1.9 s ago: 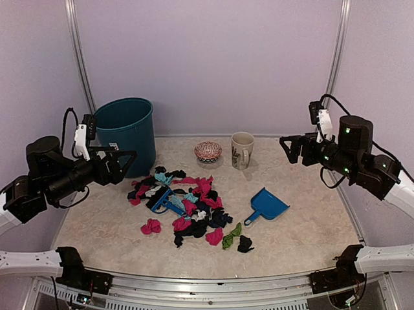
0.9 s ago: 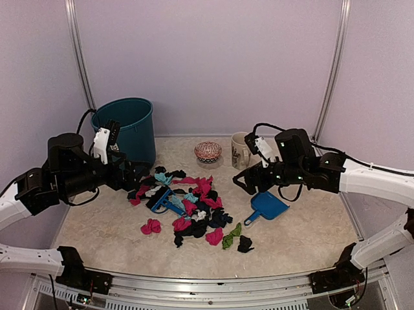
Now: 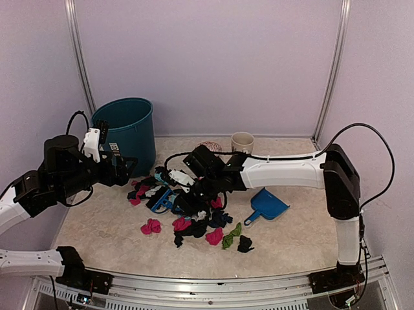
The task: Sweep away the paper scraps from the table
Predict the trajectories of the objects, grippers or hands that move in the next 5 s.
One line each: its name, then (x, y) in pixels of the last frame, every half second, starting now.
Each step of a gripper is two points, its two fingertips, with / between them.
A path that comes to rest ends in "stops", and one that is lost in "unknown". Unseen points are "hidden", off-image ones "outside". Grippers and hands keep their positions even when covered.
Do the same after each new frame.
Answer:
blue hand brush: (165, 202) (165, 202) (165, 202) (166, 201) (167, 200) (167, 200) (167, 200) (167, 199) (168, 198) (177, 187) (188, 191)
long light blue scrap: (177, 202) hidden hidden (177, 200) hidden hidden hidden hidden hidden (197, 208) (208, 212)
robot's left gripper: (112, 155)/(137, 160) (113, 156)/(138, 161) (113, 156)/(138, 162) (113, 157)/(138, 162) (114, 157)/(139, 163) (115, 158)/(140, 164) (115, 158)/(140, 164) (115, 159)/(140, 164) (115, 159)/(140, 164) (120, 159)/(144, 163) (147, 172)/(167, 172)
robot's right gripper: (173, 213)/(179, 205) (162, 217)/(168, 210) (165, 216)/(173, 209) (172, 214)/(182, 208) (173, 209)/(183, 202) (173, 208)/(183, 202) (175, 212)/(184, 206) (176, 212)/(183, 207) (179, 210)/(181, 208) (189, 200)/(192, 197) (206, 207)/(208, 204)

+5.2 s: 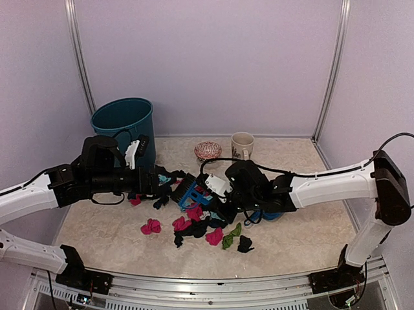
blue hand brush: (191, 192) (190, 185) (189, 187) (189, 189) (187, 188) (178, 183) (180, 189) (182, 189) (183, 183) (185, 178) (184, 175)
long light blue scrap: (212, 214) (211, 211) (212, 212) (209, 216) (199, 225) stops
robot's left gripper: (157, 179)/(175, 179) (180, 194)/(193, 191) (186, 191)/(192, 189) (186, 192)/(187, 192) (184, 188)/(185, 188) (173, 183)/(174, 183) (173, 189)/(174, 189) (173, 189)/(173, 189) (175, 183)/(175, 184) (180, 180)/(179, 180) (177, 174)/(177, 175)
robot's right gripper: (207, 208)/(209, 205) (203, 202)/(204, 198) (203, 204)/(205, 199) (205, 206)/(206, 202) (203, 210)/(212, 193) (212, 204)/(224, 185) (219, 216)/(228, 190) (218, 215)/(223, 188) (219, 197)/(218, 180) (211, 186)/(210, 179) (208, 182)/(208, 175)

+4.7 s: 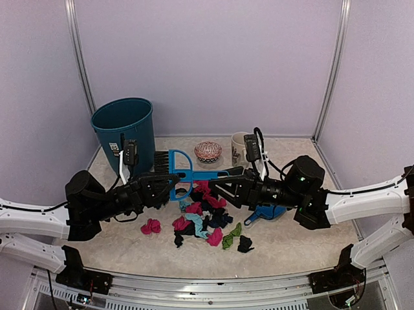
blue hand brush: (184, 175) (184, 175) (185, 175) (186, 176) (186, 176) (195, 173) (218, 164) (241, 154) (274, 162) (291, 176) (298, 176)
robot's left gripper: (178, 176)/(177, 176) (179, 175)/(179, 176) (179, 176)/(179, 176) (180, 177)/(180, 177) (181, 177)/(181, 177) (180, 177)/(180, 178) (180, 174)/(181, 182) (178, 171)/(187, 177) (202, 174)/(222, 181) (237, 205)/(259, 220) (248, 214)/(267, 228)
robot's right gripper: (209, 184)/(209, 178) (207, 180)/(207, 175) (207, 176)/(207, 173) (207, 175)/(207, 174) (207, 175)/(206, 174) (206, 176)/(206, 175) (208, 177)/(208, 177) (241, 163)/(241, 162) (294, 163)/(294, 163) (300, 178)/(301, 178) (306, 173)/(307, 173)

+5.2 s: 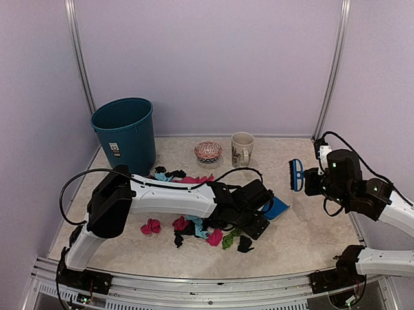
blue hand brush: (299, 175) (297, 175) (295, 175) (294, 174) (294, 173) (289, 172) (257, 172) (214, 171) (159, 172) (134, 183) (150, 193)
blue dustpan: (267, 206) (267, 206) (267, 206) (268, 205) (261, 207) (244, 202) (200, 172) (150, 136) (124, 121) (118, 122) (119, 123)
pink scrap: hidden hidden hidden hidden hidden hidden hidden (139, 193) (139, 193) (140, 193) (149, 184)
robot's left gripper: (246, 217)/(263, 230) (249, 215)/(262, 225) (250, 218)/(258, 224) (252, 218)/(255, 220) (247, 219)/(250, 221) (228, 218)/(232, 220) (186, 205)/(190, 207) (135, 162)/(139, 163) (115, 148)/(120, 149) (110, 148)/(114, 148) (112, 150)/(116, 150)
robot's right gripper: (306, 172)/(307, 172) (304, 172)/(305, 172) (303, 172)/(304, 172) (302, 172)/(303, 172) (302, 172)/(303, 172) (300, 168)/(301, 168) (275, 169)/(276, 169) (225, 166)/(225, 166) (171, 168)/(171, 169) (144, 178)/(144, 179) (159, 192)/(160, 192)

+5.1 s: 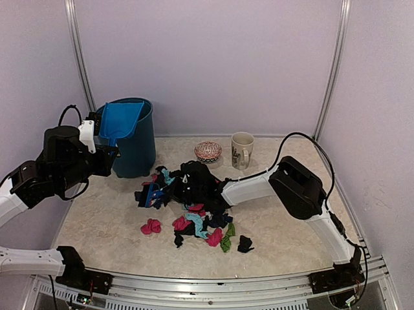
blue hand brush: (153, 195) (192, 194) (221, 191) (201, 162) (186, 165) (180, 170) (197, 177) (216, 182) (225, 178) (186, 196) (166, 220)
blue dustpan: (120, 123) (120, 125) (121, 126) (123, 127) (123, 128) (124, 128) (124, 128) (125, 129) stops
green scrap: (228, 238) (228, 238) (229, 244) stops
navy scrap: (220, 218) (220, 218) (229, 227) (230, 227) (230, 227) (230, 227) (230, 227) (230, 228) stops
long pink scrap: hidden (219, 197) (239, 205) (239, 201) (239, 201) (239, 201) (240, 202) (247, 207) (255, 209) stops
pink scrap: (197, 209) (199, 210) (216, 216) (213, 214) (213, 214) (213, 214) (213, 214) (214, 214) (215, 216) stops
pink scrap: (151, 182) (181, 180) (200, 187) (201, 190) (200, 191) (199, 191) (202, 193) (215, 197) (227, 200) hidden hidden
small light blue scrap: (167, 176) (189, 169) (203, 176) (203, 177) (196, 180) (193, 182) (197, 183) hidden (221, 194) hidden hidden
twisted black scrap: (169, 172) (177, 171) (179, 172) (179, 172) (179, 172) (179, 173) (182, 175) (188, 178) stops
robot's right gripper: (166, 190)/(166, 191) (204, 189)/(204, 190) (232, 188)/(232, 188) (211, 160)/(212, 160) (187, 159)/(188, 160) (189, 164)/(190, 165) (206, 173)/(207, 174) (230, 185)/(231, 186) (240, 170)/(241, 171) (204, 177)/(205, 177) (152, 220)/(152, 220)

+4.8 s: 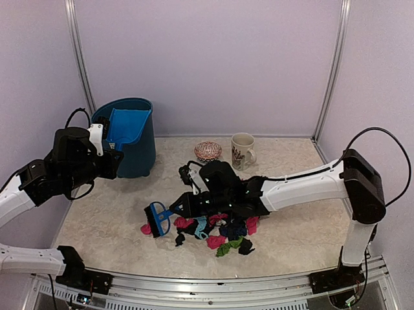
blue hand brush: (160, 218) (172, 223) (185, 229) (187, 208) (187, 186) (189, 169) (196, 180) (211, 183) (226, 165) (254, 162) (264, 166)
blue dustpan: (127, 129) (127, 129) (127, 129) (127, 130) (128, 130) (128, 131) (131, 132) (149, 147) (163, 177) (169, 203) (182, 213)
round pink scrap: (151, 227) (165, 222) (179, 217) (189, 215) (198, 215) (206, 214) stops
green scrap: (229, 246) (229, 246) (229, 246) (232, 248) (236, 250) (239, 251) stops
small black scrap: (246, 247) (246, 247) (246, 247) (249, 249) (253, 251) (256, 253) stops
pink scrap: (216, 242) (216, 242) (216, 242) (220, 243) (224, 245) (228, 246) stops
pink scrap: (183, 222) (187, 219) (191, 217) (198, 215) (206, 213) (212, 211) stops
long black scrap: (193, 230) (194, 230) (195, 231) (202, 231) (210, 231) (216, 231) stops
navy scrap: (233, 230) (233, 230) (233, 230) (237, 231) (242, 233) (246, 234) stops
long light blue scrap: (201, 226) (201, 227) (201, 227) (208, 228) (216, 230) (223, 231) stops
pink scrap: (216, 217) hidden hidden hidden hidden (235, 222) stops
pink scrap: hidden hidden hidden hidden hidden (227, 199) (231, 202) (233, 204) stops
small light blue scrap: hidden hidden hidden hidden hidden (221, 194) (222, 194) (226, 193) stops
twisted black scrap: (188, 178) (188, 178) (188, 178) (188, 178) (188, 178) (188, 178) (194, 183) (203, 187) (210, 189) stops
robot's left gripper: (117, 154)/(121, 155) (117, 154)/(121, 155) (117, 154)/(121, 155) (117, 154)/(121, 155) (118, 155)/(122, 155) (119, 155)/(123, 155) (120, 156)/(124, 156) (137, 168)/(141, 169) (149, 199)/(153, 200) (157, 222)/(161, 223) (170, 229)/(174, 230)
robot's right gripper: (171, 209)/(172, 209) (151, 223)/(151, 223) (194, 221)/(194, 221) (233, 211)/(234, 211) (214, 166)/(215, 166) (196, 162)/(197, 162) (204, 176)/(204, 177) (228, 187)/(229, 187) (240, 161)/(240, 162) (268, 160)/(269, 161) (278, 165)/(279, 165)

